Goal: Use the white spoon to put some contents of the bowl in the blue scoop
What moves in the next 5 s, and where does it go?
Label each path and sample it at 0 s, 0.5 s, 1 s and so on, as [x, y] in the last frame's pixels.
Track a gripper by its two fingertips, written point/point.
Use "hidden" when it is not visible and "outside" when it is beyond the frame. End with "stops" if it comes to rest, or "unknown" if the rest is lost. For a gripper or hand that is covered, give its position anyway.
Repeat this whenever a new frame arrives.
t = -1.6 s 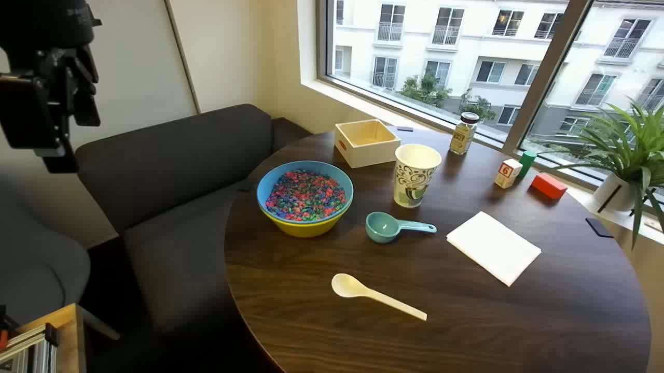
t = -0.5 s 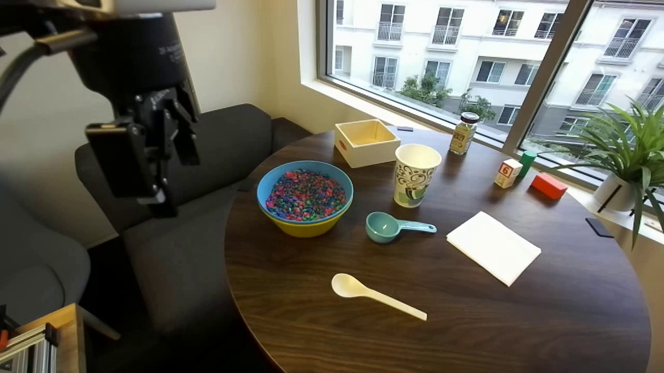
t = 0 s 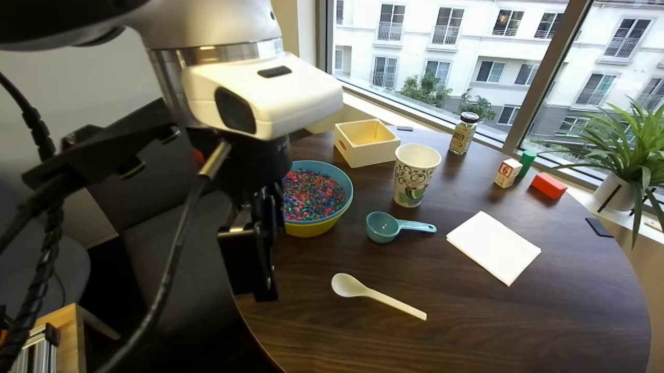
white spoon: [376, 295] [376, 295] [376, 295] [376, 295] [376, 295] [376, 295] [377, 286] [385, 251] [387, 220] [376, 200] [371, 188]
gripper: [270, 298]/[278, 238] [284, 313]/[293, 250] [339, 342]/[347, 278] [374, 338]/[380, 282] [384, 321]/[388, 283] [384, 321]/[389, 285] [387, 307]/[388, 299] [399, 285]/[399, 278] [400, 218]/[400, 211] [387, 201]/[387, 195] [389, 187]/[388, 181]

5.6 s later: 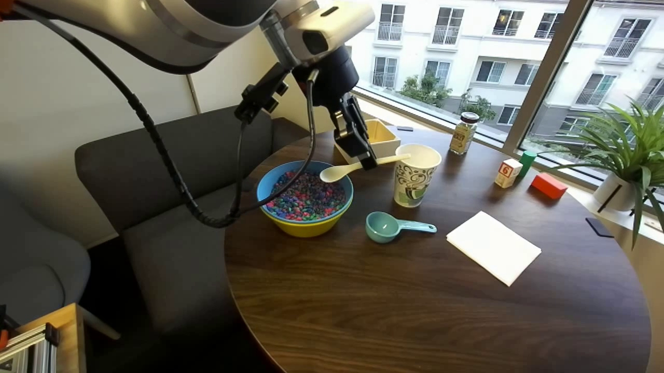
white spoon: [362, 166] [355, 174] [348, 177] [346, 179] [343, 185] [340, 191] [338, 192] [335, 192] [333, 193] [336, 191] [345, 187]
small clump of colorful beads: [306, 210] [306, 210] [306, 210] [306, 210] [306, 210] [306, 210] [306, 210] [306, 209] [305, 208] [307, 205] [315, 199]
gripper: [374, 168]/[373, 163] [363, 178]/[362, 174] [358, 177]/[358, 174] [353, 177]/[353, 174] [355, 184]/[355, 182] [349, 188]/[349, 186] [347, 189]/[347, 187] [343, 188]/[344, 187] [341, 191]/[341, 189] [341, 192]/[342, 190] [353, 186]/[354, 183]

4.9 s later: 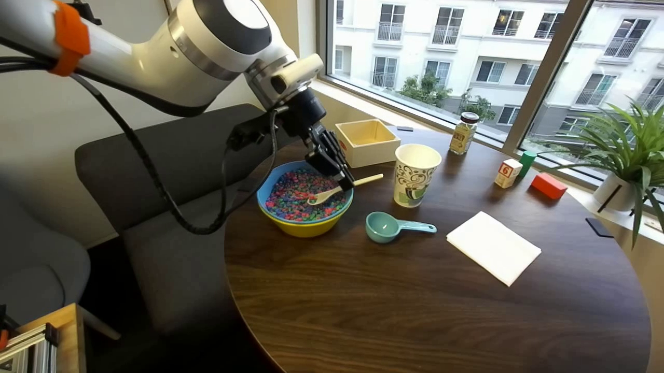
white spoon: [342, 189] [361, 179] [391, 183] [407, 190] [418, 194] [419, 191] [420, 188] [420, 184] [418, 183] stops
small clump of colorful beads: [312, 200] [330, 190] [356, 192] [371, 201] [381, 209] [385, 208] [387, 206] [389, 204] [387, 213] [384, 223] [382, 232]
gripper: [351, 188]/[352, 185] [368, 179]/[369, 176] [402, 181]/[403, 178] [420, 193]/[420, 189] [430, 195]/[430, 192] [429, 189]/[429, 186] [429, 187]/[429, 184] [430, 181]/[429, 178] [427, 178]/[426, 176] stops

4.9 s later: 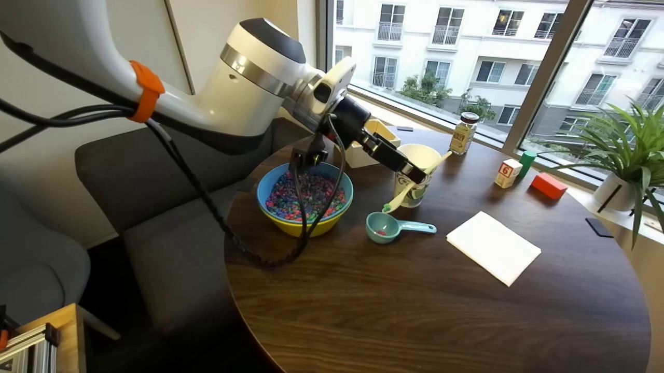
white spoon: [415, 182] [414, 181] [414, 179] [414, 178] [416, 182] [413, 195] [391, 223] [366, 254] [360, 280] [356, 291] [354, 296]
gripper: [424, 177]/[422, 176] [423, 175]/[422, 174] [424, 172]/[424, 172] [423, 171]/[422, 170] [428, 174]/[426, 173] [427, 194]/[425, 191] [405, 224]/[403, 220] [380, 258]/[379, 252] [374, 289]/[374, 282] [370, 299]/[369, 292] [367, 304]/[367, 297]

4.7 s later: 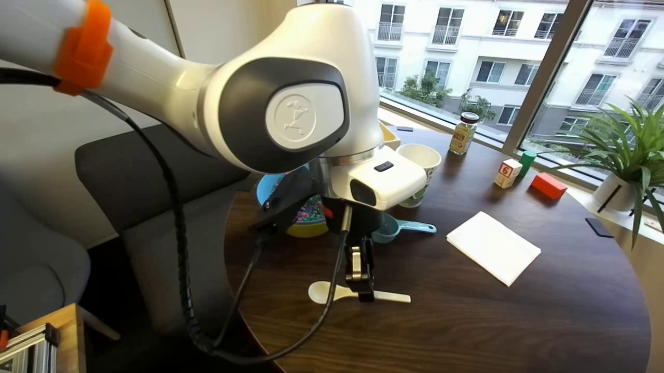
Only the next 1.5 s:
gripper: [369, 300]/[369, 293] [366, 305]/[366, 298] [366, 312]/[367, 291] [379, 294]/[379, 251]

